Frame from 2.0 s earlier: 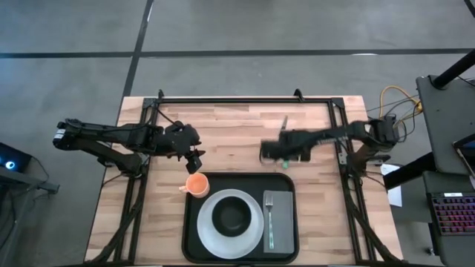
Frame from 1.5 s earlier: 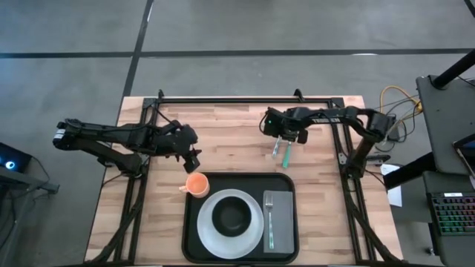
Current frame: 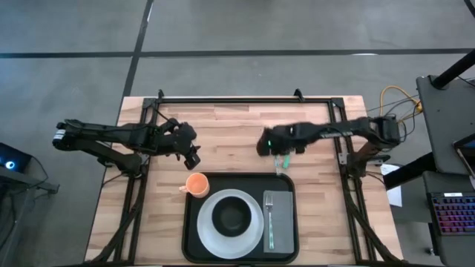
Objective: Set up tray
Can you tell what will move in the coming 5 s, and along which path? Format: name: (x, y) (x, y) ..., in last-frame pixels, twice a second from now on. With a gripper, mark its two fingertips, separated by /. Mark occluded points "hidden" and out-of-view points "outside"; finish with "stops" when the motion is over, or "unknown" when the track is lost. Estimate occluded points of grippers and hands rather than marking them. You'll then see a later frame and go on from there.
knife with pale teal handle: (278, 150) (281, 192) (280, 210) (277, 220) stops
spoon with green handle: (289, 148) (289, 148) (289, 148) (289, 148) (289, 148) (289, 148) (289, 148) (289, 148) (289, 149) (286, 189) (283, 222)
robot's right gripper: (273, 151)/(274, 151) (279, 194)/(279, 195) (279, 214)/(280, 214) (275, 223)/(275, 223) (273, 222)/(278, 223) (285, 176)/(293, 177) (286, 153)/(293, 155) (286, 152)/(291, 153) (288, 153)/(289, 153) (286, 190)/(287, 190) (274, 224)/(276, 224)

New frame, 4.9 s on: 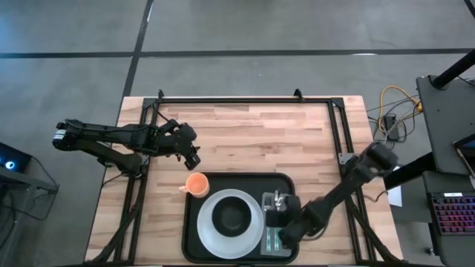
robot's left gripper: (195, 139)/(200, 147) (195, 140)/(200, 147) (195, 140)/(199, 148) (195, 141)/(199, 148) (195, 141)/(200, 148) (197, 143)/(202, 150) (204, 157)/(206, 163) (217, 160)/(215, 166) (200, 136)/(197, 143) (194, 135)/(191, 142) (185, 131)/(183, 137)
robot's right gripper: (277, 220)/(279, 220) (273, 225)/(275, 225) (279, 230)/(281, 230) (279, 229)/(283, 230) (285, 223)/(293, 223) (285, 199)/(292, 197) (279, 199)/(285, 196) (271, 181)/(271, 178) (300, 147)/(299, 143) (308, 146)/(305, 142) (305, 139)/(305, 135)

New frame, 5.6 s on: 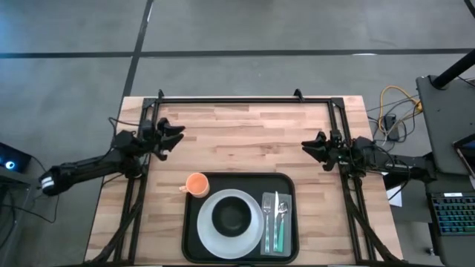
robot's left gripper: (188, 129)/(188, 135) (188, 132)/(187, 138) (176, 133)/(174, 140) (179, 147)/(174, 154) (189, 155)/(187, 161) (192, 159)/(191, 164) (194, 162)/(193, 168) stops

